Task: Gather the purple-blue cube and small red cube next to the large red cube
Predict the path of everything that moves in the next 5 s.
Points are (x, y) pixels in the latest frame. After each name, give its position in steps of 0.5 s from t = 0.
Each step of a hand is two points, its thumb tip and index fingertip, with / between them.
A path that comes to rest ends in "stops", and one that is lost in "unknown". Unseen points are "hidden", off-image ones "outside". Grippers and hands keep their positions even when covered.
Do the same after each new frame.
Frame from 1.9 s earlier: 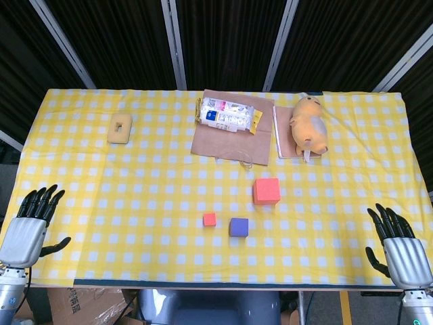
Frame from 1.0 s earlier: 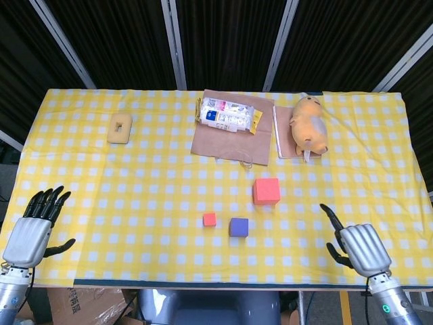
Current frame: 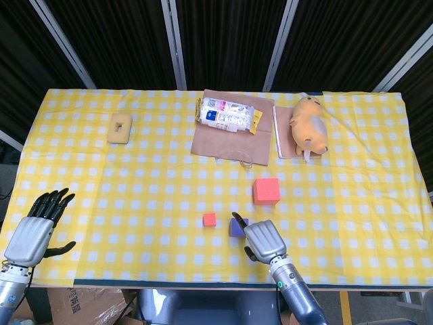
purple-blue cube: (239, 227) (239, 227) (239, 227) (239, 231) (236, 232) (234, 208) (235, 197) (238, 194) stops
right robot hand: (246, 248)/(233, 213) (244, 245)/(233, 213) (239, 242)/(232, 215) (241, 241)/(235, 219) (238, 241)/(233, 220) (235, 218)/(232, 197) (235, 207)/(234, 186) (238, 202)/(236, 182) (242, 201)/(239, 180) (240, 202)/(237, 177) (234, 208)/(229, 179)

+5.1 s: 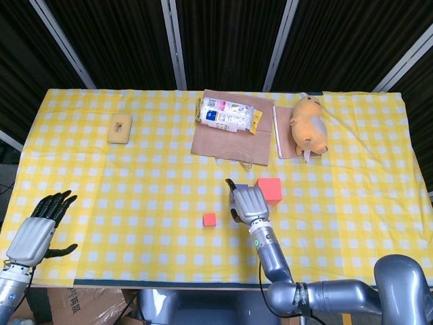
purple-blue cube: (239, 194) (239, 194) (239, 194) (241, 193) (247, 192) (252, 191) stops
right robot hand: (233, 210)/(227, 180) (222, 225)/(214, 196) (229, 222)/(223, 194) (236, 222)/(231, 193) (242, 219)/(238, 191) (246, 219)/(243, 190) (235, 221)/(229, 191) (221, 235)/(211, 203) (216, 236)/(209, 209) (214, 236)/(209, 213) (213, 235)/(209, 218)

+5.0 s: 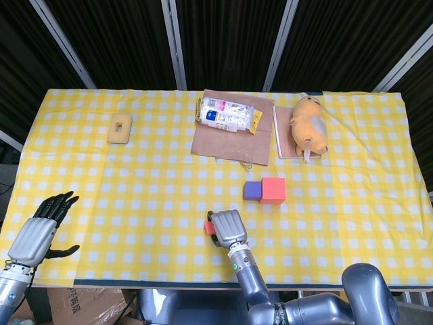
small red cube: (211, 227) (211, 229) (210, 227) (222, 204) (231, 194) (233, 192) stops
right robot hand: (213, 235)/(209, 218) (213, 236)/(209, 219) (211, 234)/(208, 218) (221, 211)/(220, 196) (230, 201)/(229, 185) (232, 199)/(231, 184) (234, 198)/(233, 182) (233, 200)/(232, 177) (223, 209)/(221, 183) (219, 217)/(215, 191) (226, 217)/(222, 191)

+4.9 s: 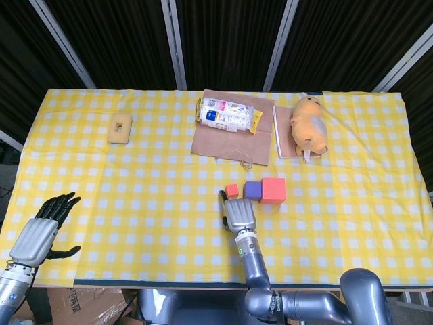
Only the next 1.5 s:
small red cube: (231, 191) (238, 190) (244, 188) (243, 190)
right robot hand: (225, 217)/(221, 192) (232, 213)/(231, 188) (237, 212)/(237, 186) (226, 218)/(222, 192)

